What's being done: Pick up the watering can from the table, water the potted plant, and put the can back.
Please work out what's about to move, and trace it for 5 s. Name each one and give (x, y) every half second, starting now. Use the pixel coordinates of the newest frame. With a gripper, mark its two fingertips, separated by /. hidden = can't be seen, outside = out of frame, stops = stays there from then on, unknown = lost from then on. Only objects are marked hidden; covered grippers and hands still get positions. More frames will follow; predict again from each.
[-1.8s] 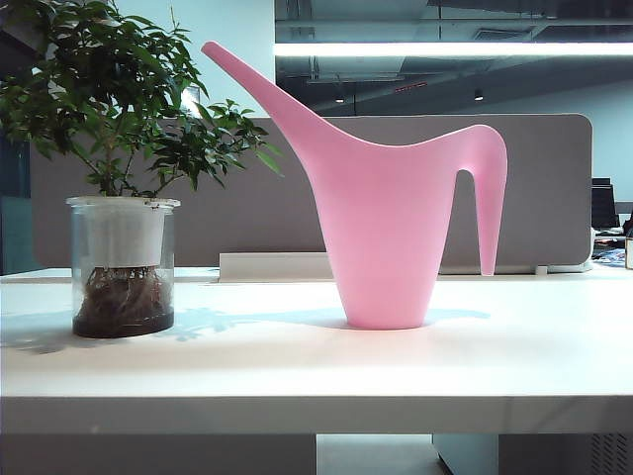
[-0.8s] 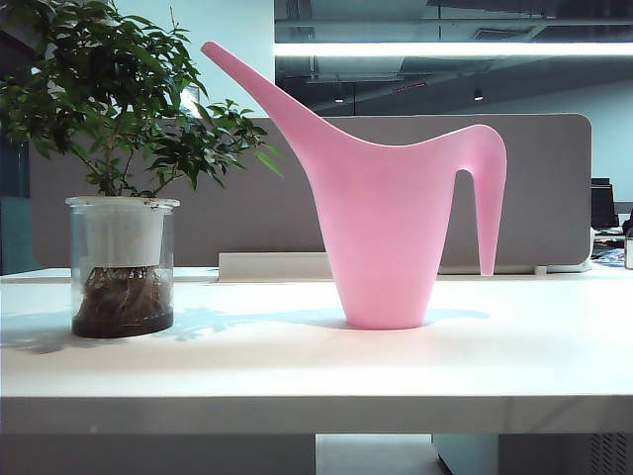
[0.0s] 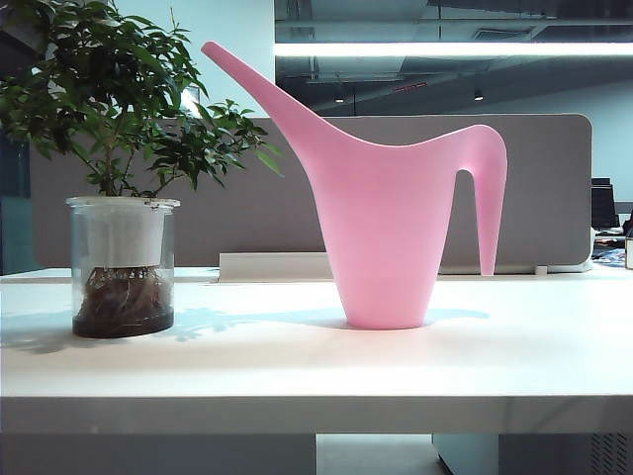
pink watering can: (380, 198) (380, 198) (380, 198) (380, 198) (378, 196) (377, 195) (378, 193) (379, 193) (388, 167) (384, 142) (377, 144)
robot's left gripper: outside outside outside (7, 2)/(7, 2) stops
robot's right gripper: outside outside (623, 75)/(631, 74) (506, 156)/(550, 156) (463, 176)/(501, 177) (456, 192)/(492, 193) (463, 188)/(496, 190) (460, 194)/(474, 195) (466, 166)/(480, 164) (460, 98)/(474, 93) (425, 87)/(436, 78)

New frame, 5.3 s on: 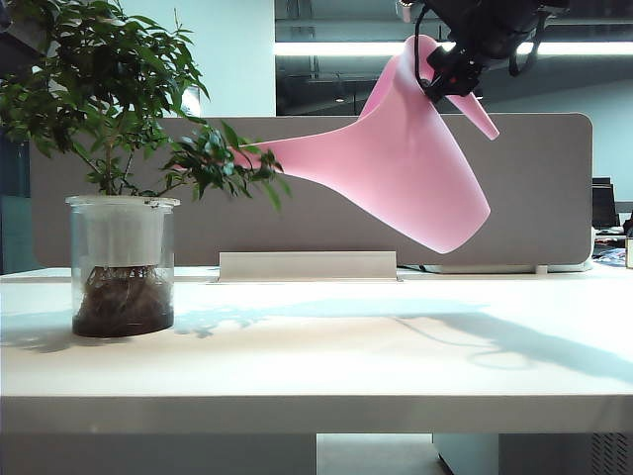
pink watering can: (391, 149) (378, 119) (372, 111) (366, 101) (366, 97) (359, 96) (354, 132) (370, 176) (373, 194) stops
robot's right gripper: (433, 87)/(445, 76) (412, 44)/(422, 31) (405, 38)/(415, 24) (398, 30)/(407, 14) (395, 19)/(404, 3) (391, 5)/outside (409, 62)/(422, 53) (454, 152)/(471, 151) (453, 173)/(486, 171) (459, 157)/(522, 155) (580, 141)/(581, 141)

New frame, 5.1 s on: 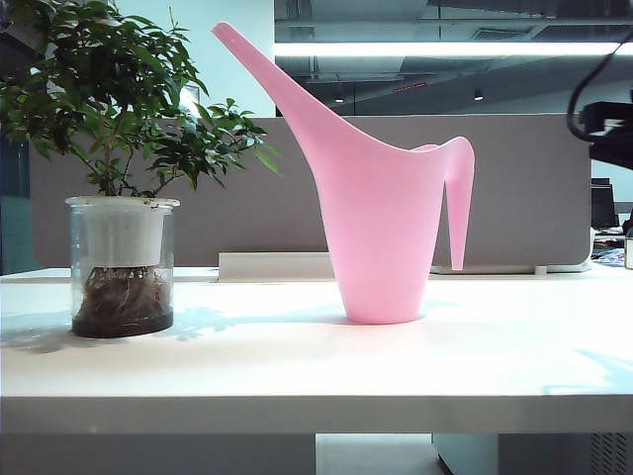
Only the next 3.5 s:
robot's left gripper: (8, 2)/(8, 2) (8, 2)/(8, 2) outside outside outside outside stops
robot's right gripper: (590, 147)/(591, 147) (597, 209)/(598, 209) (600, 237)/(601, 237) (600, 237)/(601, 237) (600, 237)/(601, 238) (600, 237)/(601, 237) (600, 237)/(601, 237) outside

